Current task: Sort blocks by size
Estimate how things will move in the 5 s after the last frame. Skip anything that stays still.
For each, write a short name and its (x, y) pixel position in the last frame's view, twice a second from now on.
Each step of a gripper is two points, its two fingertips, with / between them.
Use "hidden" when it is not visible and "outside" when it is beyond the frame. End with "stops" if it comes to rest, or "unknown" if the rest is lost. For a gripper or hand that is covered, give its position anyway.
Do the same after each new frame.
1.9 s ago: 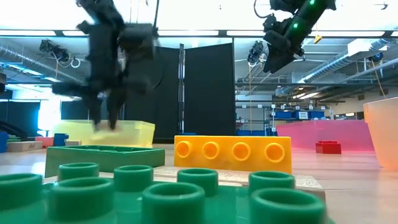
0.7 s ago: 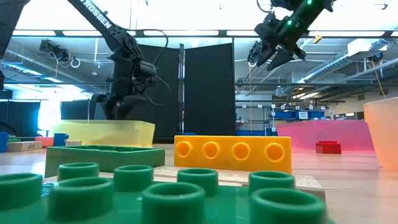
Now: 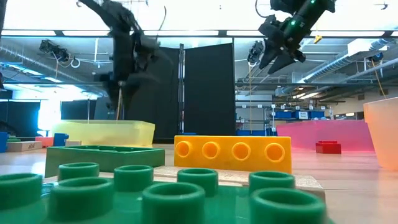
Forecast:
long yellow brick: (233, 154) (233, 154) (233, 154) (233, 154) (233, 154) (233, 154) (233, 154) (234, 155) (237, 155) (248, 151) (295, 36)
robot's left gripper: (116, 105)/(126, 107) (151, 77)/(164, 70) (174, 42)/(173, 27) (170, 60)/(159, 43) (163, 91)/(149, 81) (140, 81)/(117, 71) (130, 78)/(105, 64) (131, 78)/(107, 63) (129, 78)/(106, 62) (123, 76)/(98, 58) (129, 72)/(106, 50)
robot's right gripper: (260, 69)/(269, 74) (282, 81)/(287, 83) (292, 75)/(296, 78) (307, 44)/(312, 52) (306, 27)/(310, 40) outside (246, 8)/(241, 29) (207, 77)/(195, 105) (227, 167)/(210, 167) (229, 153)/(222, 154) (284, 35)/(279, 43)

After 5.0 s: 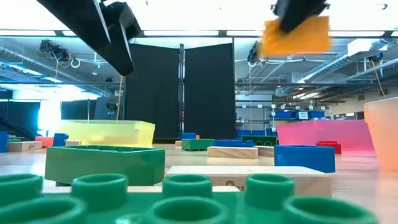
robot's left gripper: (129, 72)/(106, 50) (132, 67)/(109, 42) (149, 48)/(131, 10) (180, 27)/outside (214, 71)/(230, 46) (213, 91)/(223, 82) (200, 107)/(216, 97) (192, 95)/(206, 89) (188, 122)/(200, 118) (182, 131)/(195, 130) (183, 136)/(197, 134)
robot's right gripper: (284, 35)/(279, 43) outside outside outside outside outside outside/(397, 50) (369, 43)/(370, 56) (348, 47)/(353, 59) (344, 47)/(349, 57) (343, 45)/(347, 55)

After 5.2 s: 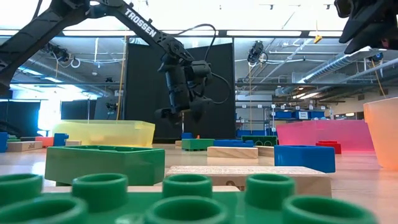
small blue brick: (188, 137) (186, 137) (190, 113) (189, 81) (178, 61) (188, 42) (193, 30) (193, 28) (193, 28) (193, 28) hidden
robot's left gripper: (180, 138)/(194, 137) (184, 138)/(192, 137) (189, 122)/(195, 120) (190, 55)/(196, 49) (172, 48)/(178, 42) (195, 39)/(197, 26) (196, 32)/(196, 17) (196, 32)/(196, 17) (196, 32)/(196, 17) (196, 36)/(196, 17) (193, 40)/(193, 21)
robot's right gripper: (342, 44)/(347, 54) (342, 43)/(346, 53) (332, 42)/(336, 50) (293, 28)/(296, 35) (257, 17)/(263, 23) (237, 37)/(246, 42) (198, 30)/(209, 33) (178, 25)/(188, 26) (182, 27)/(187, 27) (183, 30)/(188, 30) (206, 43)/(210, 41)

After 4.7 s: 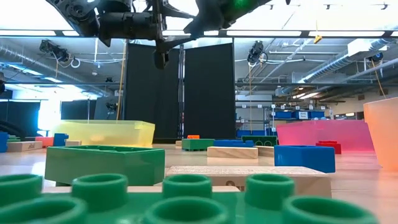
small blue brick: hidden hidden (287, 93) (300, 118) hidden hidden hidden hidden hidden hidden hidden
robot's left gripper: (196, 36)/(196, 16) (192, 42)/(191, 24) (192, 44)/(192, 27) (192, 44)/(192, 27) (192, 44)/(192, 27) (192, 44)/(192, 27) (192, 44)/(192, 27) (192, 44)/(192, 27) (192, 44)/(192, 27) (194, 27)/(194, 11) (161, 47)/(169, 34)
robot's right gripper: (187, 34)/(192, 33) (235, 54)/(240, 54) (278, 99)/(286, 99) (294, 127)/(303, 126) (299, 141)/(310, 141) (296, 141)/(311, 141) (294, 141)/(308, 141) (294, 137)/(309, 137) (293, 109)/(310, 111) (290, 72)/(303, 79) (292, 67)/(302, 74)

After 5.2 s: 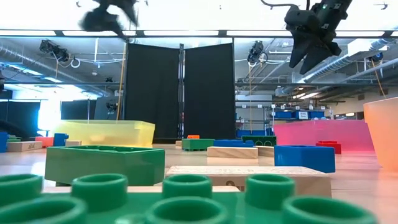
robot's left gripper: (124, 42)/(134, 29) (10, 34)/(24, 23) outside outside outside outside (57, 90)/(63, 82) (196, 40)/(202, 28) (215, 7)/outside outside outside
robot's right gripper: (292, 68)/(302, 74) (290, 67)/(299, 73) (290, 66)/(298, 73) (292, 66)/(299, 73) (293, 67)/(300, 73) (293, 67)/(301, 73) (303, 51)/(310, 61) (277, 26)/(281, 46) outside/(231, 14) outside/(207, 20) outside/(205, 15)

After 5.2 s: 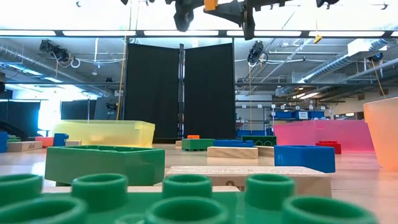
yellow brick: (211, 2) (226, 4) hidden hidden hidden hidden hidden hidden hidden hidden hidden
small red brick: (328, 147) (328, 147) (328, 147) (328, 147) (328, 147) (328, 147) (328, 147) (328, 146) (328, 141) (328, 136) (317, 108)
robot's left gripper: outside (216, 10)/outside (211, 18)/outside (207, 24)/(207, 1) (207, 24)/(207, 2) (207, 24)/(207, 2) (207, 25)/(208, 3) (207, 27)/(208, 5) (205, 32)/(206, 11) (201, 37)/(203, 17) (192, 24)/(192, 6)
robot's right gripper: outside/(204, 13) (207, 0)/(210, 15) (270, 3)/(275, 19) outside outside outside (333, 65)/(353, 85) (307, 117)/(336, 120) (315, 146)/(344, 142) (322, 154)/(338, 153) (301, 82)/(314, 86)

